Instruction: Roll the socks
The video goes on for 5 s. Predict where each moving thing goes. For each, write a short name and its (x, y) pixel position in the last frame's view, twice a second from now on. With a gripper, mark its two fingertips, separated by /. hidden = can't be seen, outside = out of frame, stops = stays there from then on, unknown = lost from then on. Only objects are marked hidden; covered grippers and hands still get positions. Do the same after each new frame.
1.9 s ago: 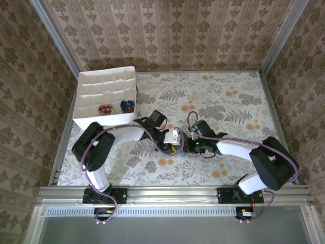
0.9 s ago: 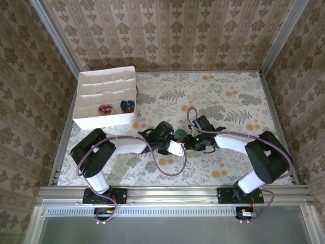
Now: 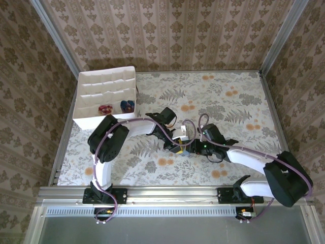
light blue and green socks: (185, 146) (183, 145) (181, 144) (179, 143) (179, 143) (179, 144) (181, 144) (183, 145) (182, 144) stops
robot's left gripper: (181, 150)/(181, 151) (178, 147)/(178, 153) (179, 145)/(178, 152) (180, 144)/(179, 150) (172, 139)/(173, 147) (175, 144)/(174, 151) (178, 145)/(178, 146) (180, 147)/(180, 147) (179, 145)/(180, 147) (171, 143)/(172, 154) (175, 145)/(174, 156)
robot's right gripper: (186, 147)/(193, 149) (183, 146)/(185, 147) (181, 145)/(183, 146) (182, 144)/(183, 145) (182, 144)/(183, 145) (181, 145)/(182, 145) (183, 143)/(190, 144) (187, 144)/(194, 145) (184, 143)/(185, 143) (179, 143)/(180, 143) (179, 143)/(179, 144)

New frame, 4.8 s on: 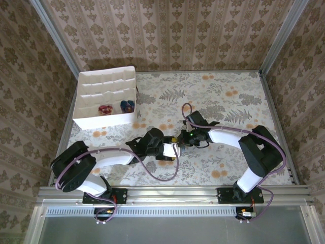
light blue and green socks: (179, 144) (180, 143) (180, 142) (180, 141) (179, 141) (179, 140) (179, 140) (178, 139) (177, 138) (174, 136) (170, 132)
robot's left gripper: (175, 143)/(175, 154) (176, 145)/(176, 151) (180, 145)/(180, 147) (177, 141)/(178, 142) (176, 140)/(176, 141) (175, 139)/(176, 140) (175, 139)/(176, 140) (176, 140)/(176, 140) (176, 140)/(176, 140) (173, 138)/(174, 140) (161, 124)/(168, 136)
robot's right gripper: (179, 143)/(179, 143) (179, 143)/(180, 143) (186, 140)/(195, 142) (191, 141)/(199, 147) (182, 139)/(190, 145) (182, 134)/(189, 141) (180, 134)/(188, 141) (178, 133)/(185, 141) (176, 133)/(182, 141) (175, 133)/(177, 135) (171, 125)/(174, 126)

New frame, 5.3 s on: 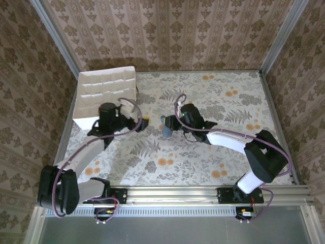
light blue and green socks: (167, 127) (162, 112) (165, 100) (197, 99) (197, 106) (172, 102) (160, 99) (159, 99) (158, 98) (159, 99) (161, 102)
white divided organizer box: (106, 98) (106, 98) (112, 100) (145, 112) (157, 116) (159, 116) (160, 115) stops
red rolled socks: (105, 109) hidden hidden (156, 129) (161, 130) stops
dark blue rolled socks: (127, 106) hidden hidden hidden (186, 125) (186, 125) (187, 125) (188, 125) (189, 127) (188, 129) (187, 129)
robot's left gripper: (135, 109)/(148, 119) (118, 101)/(127, 102) (134, 112)/(142, 114) (179, 124)/(186, 129) (173, 113)/(182, 120) (118, 118)/(129, 117) (130, 117)/(135, 117) (134, 113)/(137, 113) (135, 112)/(136, 112) stops
robot's right gripper: (166, 120)/(168, 120) (151, 97)/(153, 96) (160, 94)/(163, 93) (199, 91)/(202, 91) (201, 100)/(204, 100) (166, 93)/(168, 92) (155, 93)/(158, 91) (153, 94)/(155, 93) (156, 93)/(159, 91) (157, 95)/(159, 93) (157, 105)/(161, 99)

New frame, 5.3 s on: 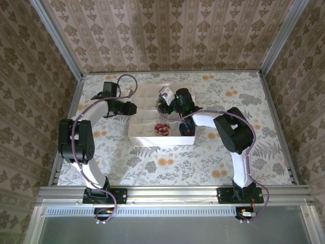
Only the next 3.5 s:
robot's left gripper: (133, 110)/(135, 111) (127, 103)/(132, 103) (111, 108)/(123, 110) (106, 124)/(123, 127) (103, 124)/(121, 128) (105, 120)/(122, 124) (105, 113)/(122, 116) (103, 112)/(120, 115)
robot's right gripper: (156, 103)/(163, 96) (160, 90)/(169, 83) (192, 101)/(209, 95) (217, 123)/(237, 121) (220, 124)/(240, 124) (217, 120)/(235, 119) (217, 112)/(235, 112) (219, 111)/(237, 111)

